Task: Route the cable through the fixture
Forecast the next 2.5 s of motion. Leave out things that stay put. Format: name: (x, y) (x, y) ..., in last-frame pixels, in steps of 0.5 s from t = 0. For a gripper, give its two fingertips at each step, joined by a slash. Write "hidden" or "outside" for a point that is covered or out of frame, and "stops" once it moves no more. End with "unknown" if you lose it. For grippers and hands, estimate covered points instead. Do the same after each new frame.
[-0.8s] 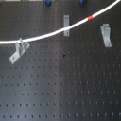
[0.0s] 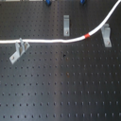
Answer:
white cable with red band: (68, 41) (68, 39) (70, 35) (64, 36) (61, 32) (61, 33)
robot gripper: outside (116, 7)/(116, 3) (113, 8)/(114, 5) (102, 16)/(103, 12) (98, 22)/(98, 18) (83, 25)/(84, 20)

